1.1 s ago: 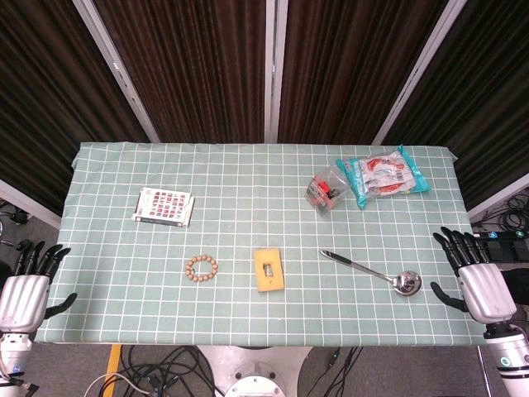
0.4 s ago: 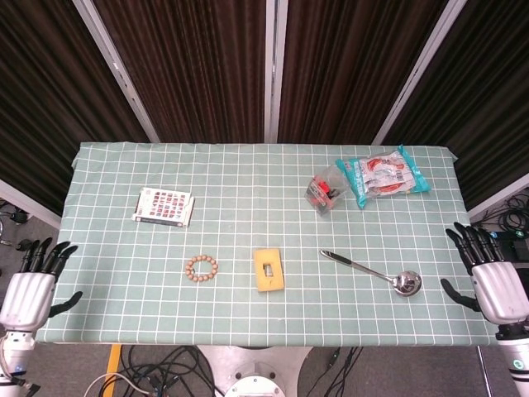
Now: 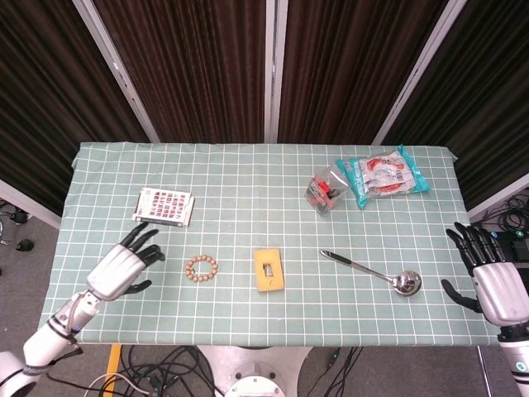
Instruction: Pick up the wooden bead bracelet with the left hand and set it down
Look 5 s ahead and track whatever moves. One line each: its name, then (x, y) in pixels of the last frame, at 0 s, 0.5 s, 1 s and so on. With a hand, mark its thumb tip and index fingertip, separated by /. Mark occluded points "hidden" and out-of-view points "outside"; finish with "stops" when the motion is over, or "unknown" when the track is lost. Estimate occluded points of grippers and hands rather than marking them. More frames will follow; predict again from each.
wooden bead bracelet: (201, 268) (201, 268) (201, 268) (201, 268) (201, 271) (206, 275) (207, 265) (201, 251) (194, 249) (188, 250) (186, 251)
left robot hand: (150, 282)/(164, 259) (189, 289)/(210, 269) (189, 285)/(206, 267) (193, 283)/(207, 269) (198, 282)/(207, 272) (205, 281)/(207, 272) (208, 266)/(204, 260) (210, 252)/(198, 248) (203, 249)/(193, 243) (196, 252)/(186, 244) (193, 253)/(184, 245)
right robot hand: (442, 281)/(447, 230) (446, 282)/(452, 232) (448, 282)/(455, 232) (449, 283)/(456, 232) (450, 283)/(457, 232) (454, 282)/(463, 231) (457, 280)/(469, 228) (464, 276)/(476, 223) (469, 272)/(483, 220) stops

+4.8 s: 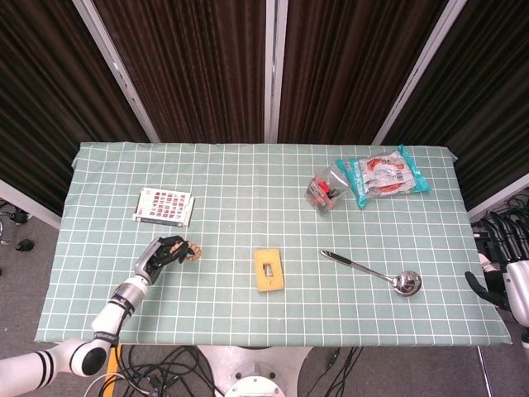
wooden bead bracelet: (186, 251) (185, 251) (189, 249) (188, 249) (188, 249) (187, 246) (189, 245) (191, 244) (191, 243) (201, 250) (208, 257)
left robot hand: (193, 253)/(184, 243) (193, 252)/(184, 249) (198, 254)/(187, 242) (196, 256)/(185, 242) (194, 256)/(186, 246) (195, 256)/(185, 245) (198, 257)/(187, 244) (202, 255)/(191, 242) (200, 251)/(189, 240) (192, 259)/(190, 239) (120, 253)/(117, 223)
right robot hand: (466, 273)/(481, 220) (467, 274)/(482, 221) (467, 273)/(482, 220) (466, 273)/(481, 220) (467, 273)/(482, 220) (468, 272)/(483, 219) (469, 272)/(484, 219) (469, 271)/(484, 218) (468, 273)/(484, 220) (468, 276)/(482, 221) (461, 283)/(471, 230)

